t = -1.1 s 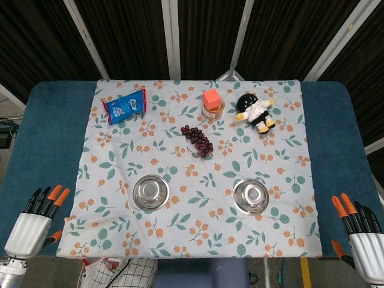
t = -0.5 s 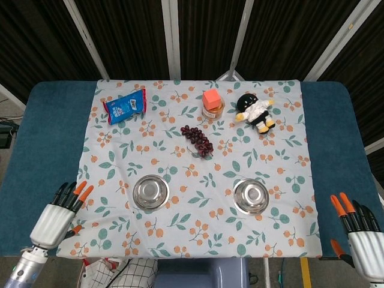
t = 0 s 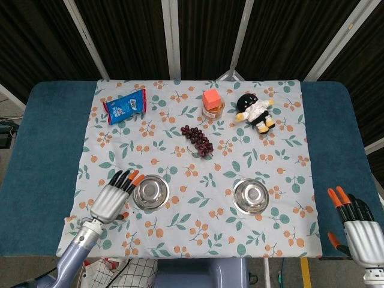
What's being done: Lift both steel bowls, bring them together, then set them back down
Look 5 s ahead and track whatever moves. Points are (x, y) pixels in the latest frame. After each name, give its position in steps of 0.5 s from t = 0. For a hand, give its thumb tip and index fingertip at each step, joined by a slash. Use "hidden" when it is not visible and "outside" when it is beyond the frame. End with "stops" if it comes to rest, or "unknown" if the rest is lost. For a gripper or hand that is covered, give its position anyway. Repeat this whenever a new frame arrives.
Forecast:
steel bowl: (151, 193) (151, 193) (151, 192) (152, 192) (135, 185) (125, 179) (123, 178) (124, 178) (129, 181) (136, 187) (151, 191)
steel bowl: (251, 197) (251, 197) (251, 197) (251, 197) (251, 197) (251, 197) (251, 197) (250, 197) (247, 198) (242, 198) (228, 190)
left robot hand: (124, 217)/(143, 176) (143, 212)/(160, 174) (147, 211)/(163, 174) (149, 210)/(162, 175) (133, 206)/(143, 166) (124, 201)/(133, 161) (122, 198)/(130, 159) (123, 198)/(131, 160) (127, 201)/(136, 163) (134, 207)/(144, 169) (148, 212)/(160, 174)
right robot hand: (329, 233)/(329, 190) (330, 232)/(331, 188) (325, 232)/(324, 188) (317, 232)/(312, 188) (282, 224)/(270, 184) (258, 220)/(243, 184) (253, 217)/(237, 183) (252, 215)/(237, 181) (249, 214)/(234, 180) (244, 215)/(232, 181) (228, 206)/(221, 171)

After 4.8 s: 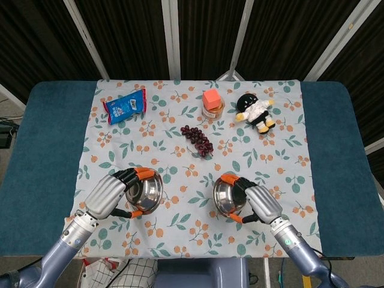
steel bowl: (145, 191) (158, 191) (171, 192) (177, 194) (176, 196) (172, 196) (178, 196) (183, 198) (182, 201) (163, 203) (143, 197)
steel bowl: (230, 196) (225, 184) (211, 186) (199, 191) (196, 192) (208, 185) (203, 190) (202, 193) (210, 187) (230, 178) (238, 188)
left robot hand: (142, 212)/(154, 173) (155, 212)/(168, 174) (166, 213)/(180, 176) (173, 214)/(187, 178) (172, 217)/(186, 181) (167, 218)/(183, 181) (174, 217)/(189, 181) (179, 218)/(194, 183) (177, 222)/(193, 186) (156, 223)/(175, 188) (137, 215)/(156, 184)
right robot hand: (230, 215)/(221, 177) (225, 196)/(220, 165) (211, 196)/(206, 166) (198, 205)/(195, 174) (194, 207)/(192, 176) (210, 194)/(208, 166) (204, 201)/(200, 171) (203, 205)/(196, 173) (212, 198)/(206, 167) (233, 191)/(228, 158) (241, 203)/(229, 175)

